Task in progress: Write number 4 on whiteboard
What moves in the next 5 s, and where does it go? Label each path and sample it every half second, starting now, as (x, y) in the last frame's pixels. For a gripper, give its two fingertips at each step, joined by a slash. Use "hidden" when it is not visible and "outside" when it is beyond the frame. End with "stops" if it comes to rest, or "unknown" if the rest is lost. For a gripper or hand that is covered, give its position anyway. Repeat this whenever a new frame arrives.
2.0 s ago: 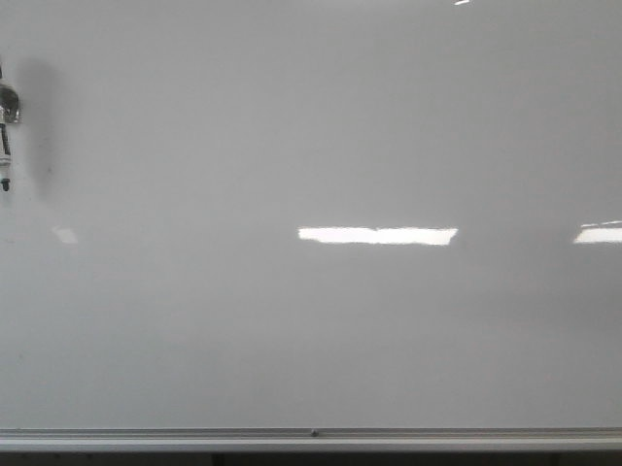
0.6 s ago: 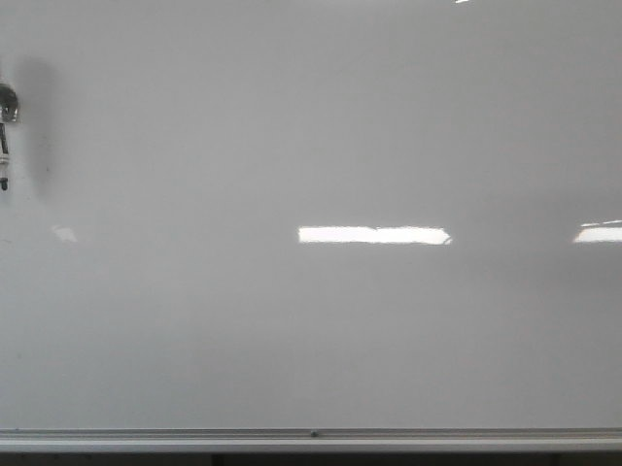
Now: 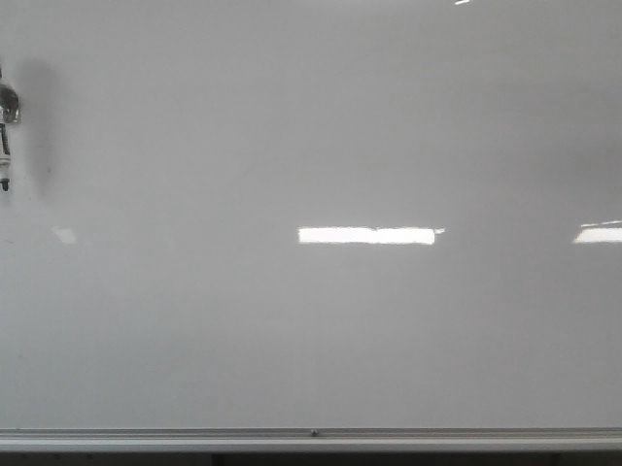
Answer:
whiteboard marker with taped magnet: (5, 118) (5, 118) (5, 118) (5, 118) (5, 118) (5, 118) (6, 118) (7, 111) (26, 78) (86, 56) (181, 78)
robot's left gripper: outside outside outside outside outside outside outside/(34, 145) (2, 152)/(17, 151) outside (43, 122)/(48, 127) (124, 134)/(122, 145)

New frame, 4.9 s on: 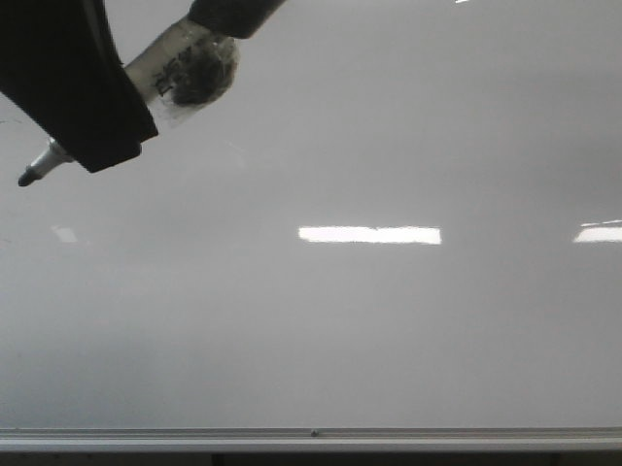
whiteboard marker with taped magnet: (165, 69) (256, 118) (269, 89) (275, 77) hidden hidden hidden (603, 7) (582, 16) (559, 19) (567, 35)
robot's left gripper: (112, 134)/(110, 143) (179, 181)/(175, 196) (202, 136)/(199, 149) (202, 135)/(198, 148) (204, 125)/(196, 159) (38, 4)/(20, 42) outside outside stops
robot's right gripper: outside outside (477, 27)/(453, 7) (351, 42)/(348, 22) (363, 45)/(360, 36) outside outside outside outside (585, 7)/(609, 7) (541, 88)/(564, 86)

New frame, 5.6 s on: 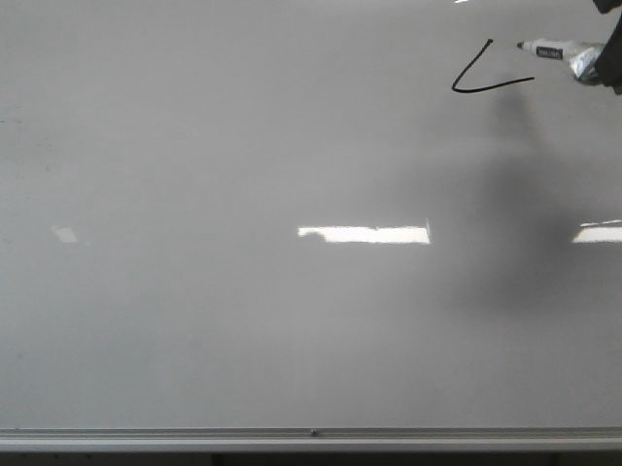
whiteboard marker with taped magnet: (576, 55) (548, 44) (563, 162) (578, 55) (544, 89) (543, 89) (542, 94) (472, 94) hidden hidden (4, 45)
robot's left gripper: outside outside outside outside outside (456, 56)/(492, 82) (458, 78)/(466, 87) (326, 56)/(332, 61) outside outside outside
robot's right gripper: (615, 71)/outside (579, 59)/(602, 58) (604, 194)/outside outside outside outside outside outside outside outside outside

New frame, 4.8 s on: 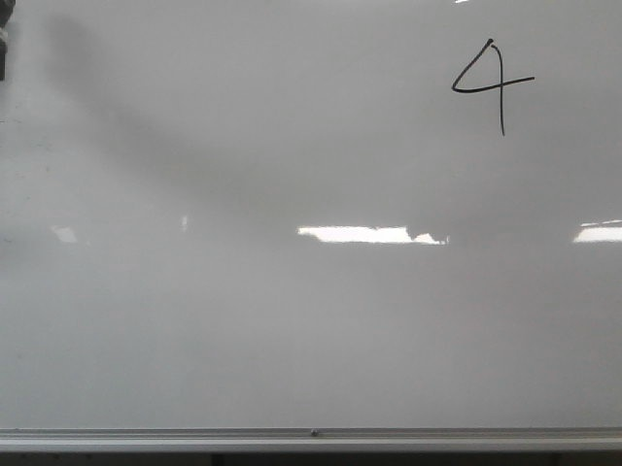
whiteboard marker with taped magnet: (3, 25) (6, 75) (9, 125) (11, 147) stops
robot's left gripper: outside outside/(30, 117) outside outside outside stops

